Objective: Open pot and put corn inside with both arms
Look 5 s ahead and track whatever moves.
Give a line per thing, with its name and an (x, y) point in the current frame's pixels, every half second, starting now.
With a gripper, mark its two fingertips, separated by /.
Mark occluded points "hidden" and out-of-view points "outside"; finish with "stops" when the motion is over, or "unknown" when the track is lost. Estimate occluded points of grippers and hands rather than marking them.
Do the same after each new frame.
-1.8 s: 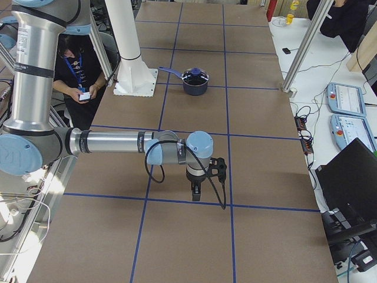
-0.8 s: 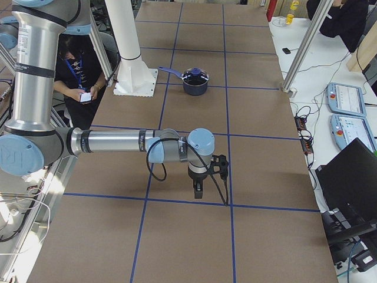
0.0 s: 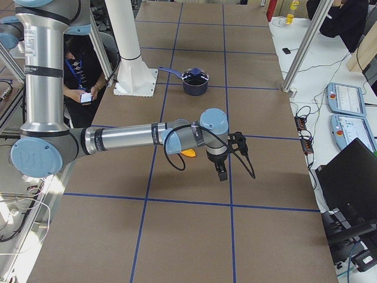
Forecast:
robot's left gripper: outside outside/(213, 1) (219, 21)/(216, 25) (209, 46)/(209, 51) (203, 58)/(204, 66) (199, 67)/(200, 76) (198, 68)/(198, 77) stops
robot's right gripper: (216, 159)/(223, 178) (221, 154)/(228, 172) stops

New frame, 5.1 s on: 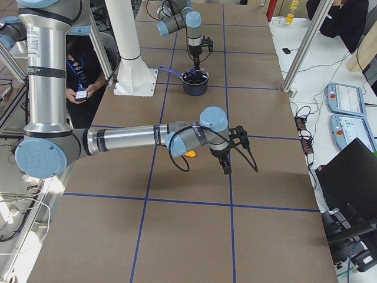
glass lid with blue knob: (195, 75) (197, 62) (200, 49) (205, 40) (217, 41) (218, 41) (214, 41) stops
robot's left gripper: (197, 69)/(197, 74) (195, 57)/(195, 62) (200, 39)/(197, 45) (207, 35)/(204, 39) (222, 36)/(219, 41) (221, 36)/(218, 40) (217, 36)/(213, 40) (216, 37)/(213, 40) (217, 36)/(213, 40) (223, 26)/(218, 32) (227, 1)/(223, 7)

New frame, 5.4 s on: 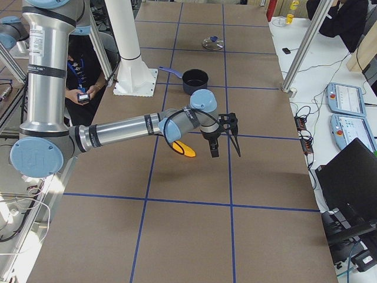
yellow corn cob: (184, 149) (184, 149) (184, 148) (185, 146) (185, 143) (192, 119) (202, 84) (201, 79) (196, 81) stops
robot's right gripper: (214, 137)/(216, 155) (195, 139)/(194, 155) (190, 141)/(187, 155) (189, 145)/(187, 155) (191, 144)/(189, 149) (206, 112)/(206, 117) (211, 79)/(210, 84) (204, 75)/(203, 81) (222, 75)/(222, 86) (245, 99)/(249, 112) (240, 143)/(247, 161)

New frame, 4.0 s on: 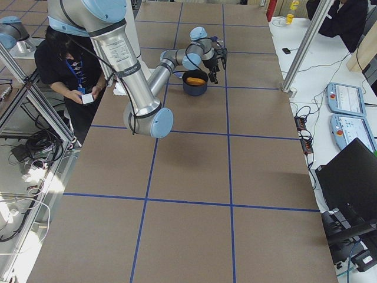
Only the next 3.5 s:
robot's right gripper: (225, 76)/(224, 87) (246, 102)/(251, 115) (238, 147)/(245, 166) (212, 178)/(216, 200) (205, 186)/(209, 208) (206, 186)/(211, 208) (207, 183)/(212, 204) (208, 181)/(213, 202)

